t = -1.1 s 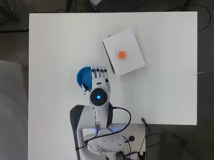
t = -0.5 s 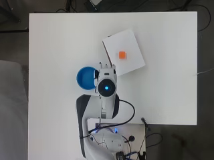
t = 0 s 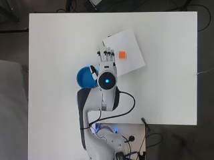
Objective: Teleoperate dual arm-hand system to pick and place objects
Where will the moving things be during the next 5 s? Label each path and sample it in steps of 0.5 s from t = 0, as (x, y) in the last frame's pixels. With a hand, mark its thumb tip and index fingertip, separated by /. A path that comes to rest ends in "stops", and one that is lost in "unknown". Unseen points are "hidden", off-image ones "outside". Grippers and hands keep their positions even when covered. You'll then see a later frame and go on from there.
orange cube: (122, 55) hidden (125, 58) (125, 58) hidden (126, 58) (127, 59) (114, 56) (99, 60) (90, 72) (84, 78)
white paper sheet: (124, 52) (124, 52) (124, 52) (124, 52) (124, 52) (124, 53) (124, 54) (118, 54) (115, 54) stops
robot hand: (91, 66)/(98, 47) (105, 49)/(113, 36) (115, 52)/(125, 43) (118, 54)/(128, 44) (115, 51)/(125, 39) (118, 56)/(127, 47) (123, 59)/(127, 54) (110, 57)/(113, 50) (96, 63)/(97, 55) (87, 74)/(87, 67) (82, 82)/(81, 74)

